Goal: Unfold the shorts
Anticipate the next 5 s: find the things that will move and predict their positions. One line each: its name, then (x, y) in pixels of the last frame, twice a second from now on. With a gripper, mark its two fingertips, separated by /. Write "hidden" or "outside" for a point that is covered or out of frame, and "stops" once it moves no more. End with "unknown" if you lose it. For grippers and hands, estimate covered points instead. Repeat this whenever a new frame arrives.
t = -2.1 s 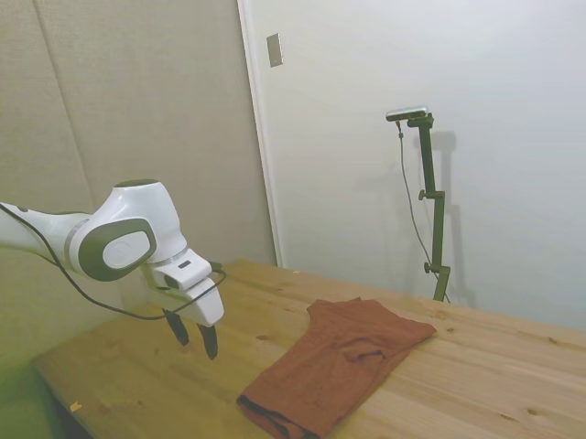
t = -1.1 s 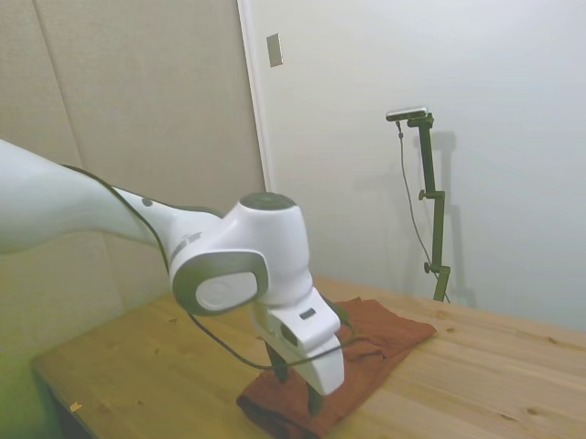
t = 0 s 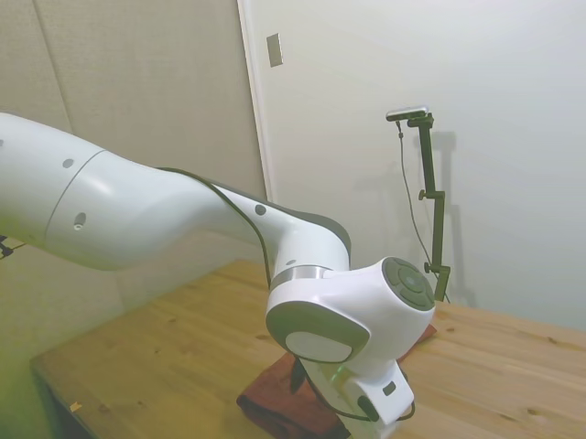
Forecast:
rust-orange shorts: (330, 365) (329, 365) (329, 364) (328, 364) (327, 363) (323, 362) (318, 361) (312, 360) (298, 359) (276, 359) (276, 359)
gripper: outside/(297, 396) outside/(294, 398) (318, 433)/(299, 406) (314, 422)/(307, 412) (304, 401)/(304, 401) (271, 349)/(271, 349) (233, 347)/(233, 347) (218, 346)/(218, 346) (196, 345)/(196, 345) (169, 350)/(169, 350) (182, 347)/(170, 348)

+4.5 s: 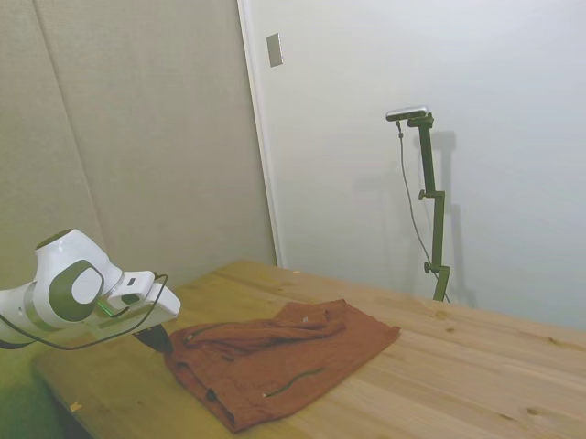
gripper: (169, 350)/(169, 350) (182, 347)/(170, 348) (308, 327)/(285, 315) (330, 322)/(313, 295) (339, 336)/(322, 305) (335, 342)/(319, 311) (334, 336)/(319, 306) (329, 330)/(319, 312) (323, 324)/(319, 318) (313, 291)/(313, 291) (291, 270)/(291, 270)

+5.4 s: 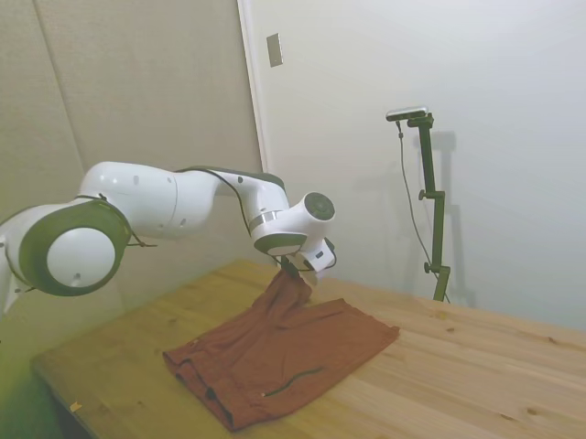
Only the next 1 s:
gripper: (287, 272)/(287, 272) (272, 271)/(269, 269) (279, 269)/(267, 263)

